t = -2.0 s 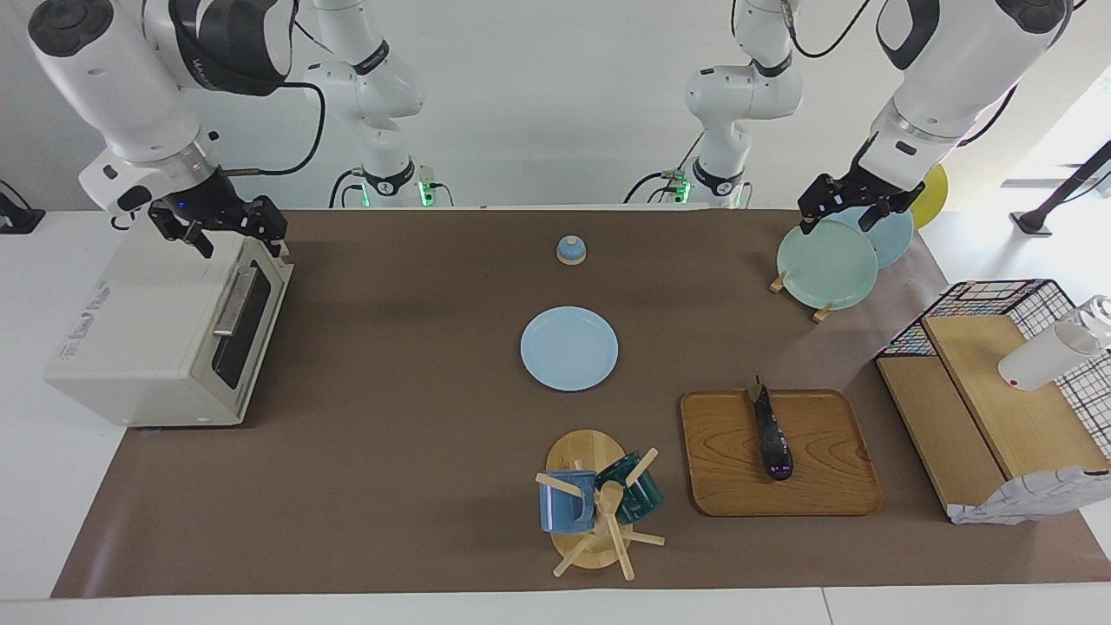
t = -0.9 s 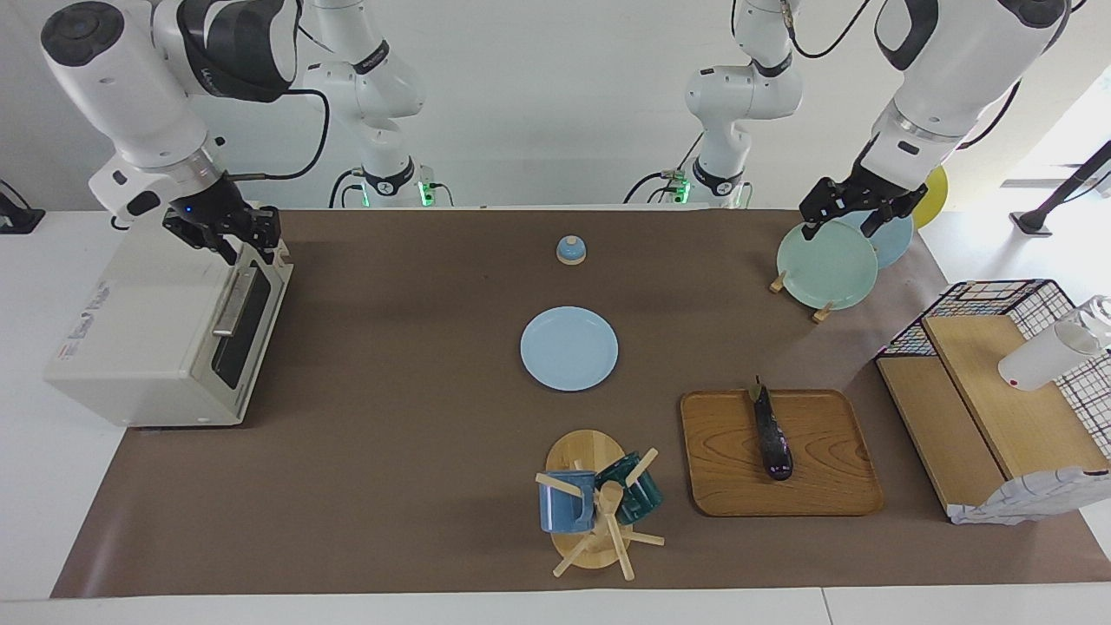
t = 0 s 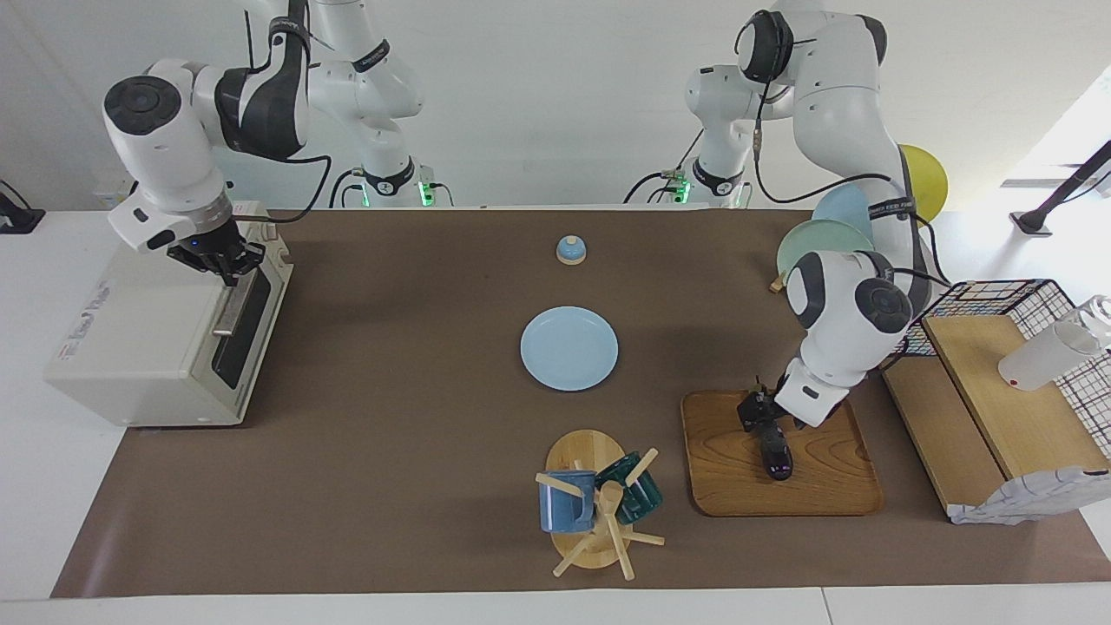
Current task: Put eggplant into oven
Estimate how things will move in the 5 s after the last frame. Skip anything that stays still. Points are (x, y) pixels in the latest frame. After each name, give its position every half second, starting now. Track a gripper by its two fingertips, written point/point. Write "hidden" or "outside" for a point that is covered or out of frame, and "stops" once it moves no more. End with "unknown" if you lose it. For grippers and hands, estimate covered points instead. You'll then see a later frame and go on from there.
dark purple eggplant: (771, 434) (771, 434) (762, 436) (762, 421) (713, 357) (602, 325) (568, 322) (569, 333) stops
oven door with glass window: (245, 325) (245, 325) (250, 326) (273, 332) (296, 347) stops
robot's left gripper: (750, 431)/(798, 428) (749, 437)/(796, 438) (752, 439)/(779, 440) (762, 431)/(782, 432) (703, 352)/(723, 351) (578, 325)/(597, 326) (557, 328)/(575, 329) (560, 336)/(577, 337) (598, 339)/(646, 339) (734, 316)/(787, 314) (792, 265)/(847, 265)
robot's right gripper: (231, 283)/(232, 283) (234, 291)/(234, 291) (257, 296)/(258, 296) (309, 325)/(309, 325) (347, 356)/(347, 356) (352, 365)/(352, 365) (371, 362)/(400, 362) (355, 360)/(404, 359) (374, 354)/(424, 353) (509, 335)/(559, 337) (584, 343)/(631, 343)

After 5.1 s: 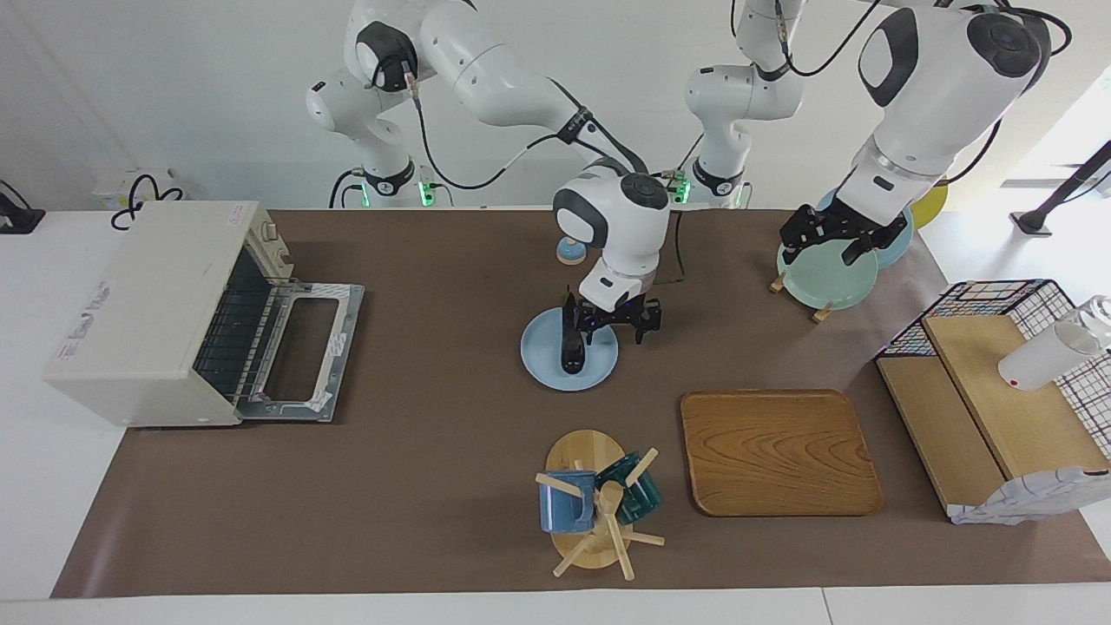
dark purple eggplant: (571, 337) (570, 337) (533, 337) (404, 337) (310, 321) (256, 334) (237, 344) (238, 339) (248, 332) stops
light blue plate: (569, 347) (568, 347) (535, 348) (417, 337) (324, 315) (270, 327) (248, 339) stops
robot's left gripper: (791, 260)/(846, 260) (785, 254)/(840, 254) (782, 249)/(837, 249) (786, 248)/(841, 248) (781, 243)/(836, 244) (779, 227)/(835, 228) stops
robot's right gripper: (589, 343)/(635, 343) (601, 355)/(626, 355) (589, 348)/(591, 348) (468, 339)/(470, 339) (376, 317)/(378, 317) (318, 318)/(320, 318) (297, 327)/(299, 327) (286, 326)/(299, 324) (306, 332)/(343, 326) (379, 350)/(380, 350) (373, 354)/(373, 354)

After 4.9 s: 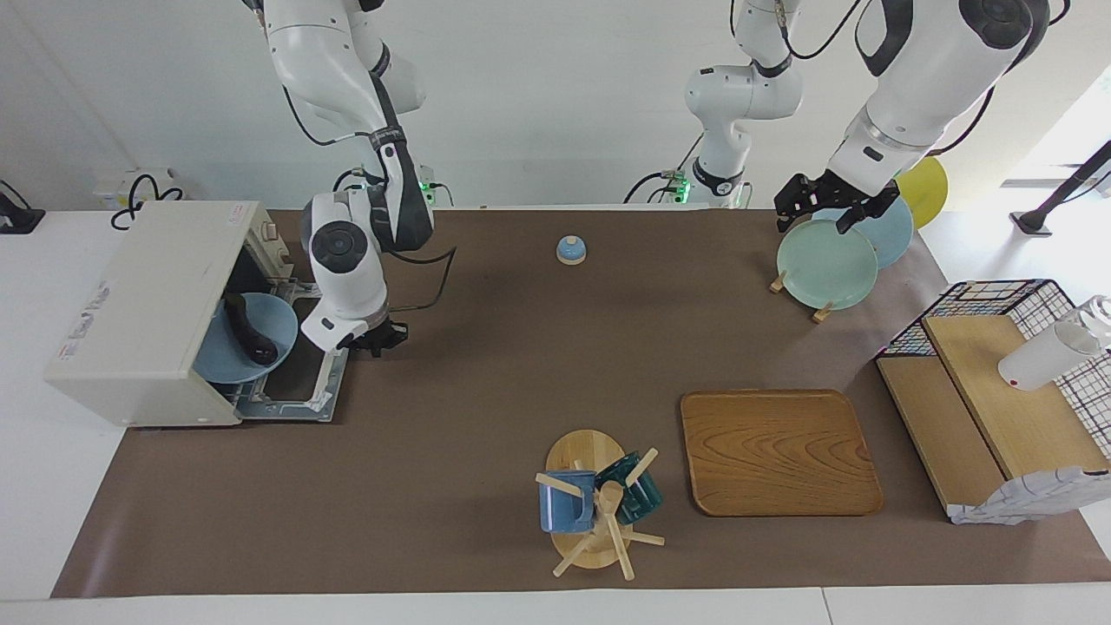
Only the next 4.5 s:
dark purple eggplant: (248, 333) (247, 333) (244, 333) (222, 332) hidden hidden hidden hidden hidden hidden
light blue plate: (243, 339) (241, 339) (239, 338) (218, 333) (201, 332) stops
oven door with glass window: (302, 351) (302, 351) (299, 349) (276, 333) (245, 325) stops
robot's right gripper: (376, 354)/(376, 354) (359, 353)/(359, 353) (352, 351)/(353, 351) (303, 320)/(304, 320) (234, 301)/(239, 300) (216, 268)/(271, 261) (219, 254)/(284, 247) (221, 231)/(285, 224) stops

